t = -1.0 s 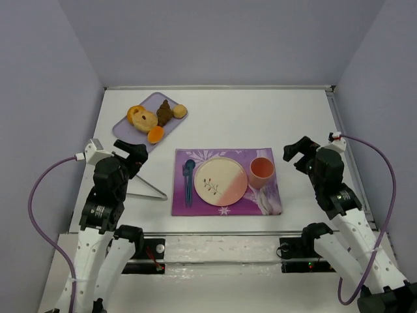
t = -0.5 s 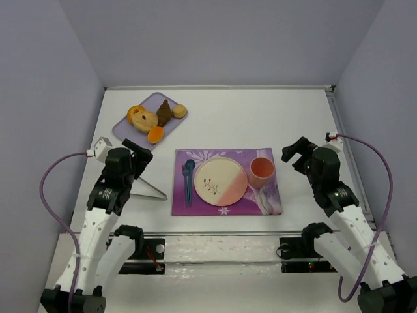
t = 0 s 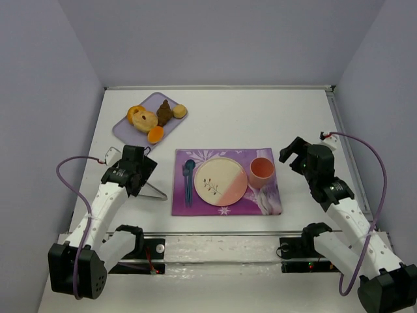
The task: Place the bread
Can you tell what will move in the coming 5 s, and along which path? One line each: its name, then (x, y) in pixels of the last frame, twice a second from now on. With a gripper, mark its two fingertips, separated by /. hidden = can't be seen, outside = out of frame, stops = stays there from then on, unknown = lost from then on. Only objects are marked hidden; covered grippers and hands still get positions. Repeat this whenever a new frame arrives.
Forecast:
metal tongs: (141, 186) (141, 186) (141, 186) (142, 186) (135, 175) (142, 158) (156, 152) (160, 146) (159, 139) (158, 136) (158, 134)
robot's left gripper: (139, 185)/(151, 167) (140, 195)/(150, 176) (138, 198)/(148, 180) (139, 196)/(148, 178) (136, 187)/(141, 175) (137, 153)/(141, 148) (157, 160)/(164, 157) (152, 155)/(166, 153) (150, 150)/(164, 149) (149, 151)/(160, 150) (150, 149)/(160, 147)

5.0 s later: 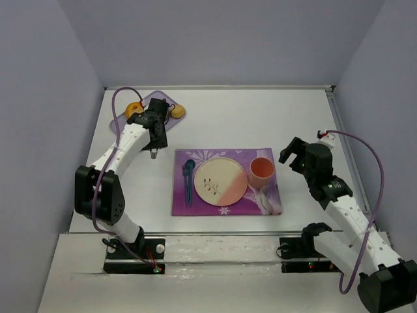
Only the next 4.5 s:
orange bread roll: hidden (164, 117) (199, 154) (219, 176) (220, 176) (215, 172) stops
metal tongs: (158, 134) (159, 134) (186, 169) (202, 190) (203, 189) (195, 180) (166, 164) (135, 177) stops
robot's left gripper: (150, 148)/(160, 147) (154, 143)/(164, 142) (184, 177)/(194, 177) (195, 194)/(205, 195) (195, 192)/(208, 194) (189, 183)/(199, 184) (162, 171)/(170, 167) (134, 188)/(143, 173) (132, 185)/(146, 167) (131, 166)/(148, 149)

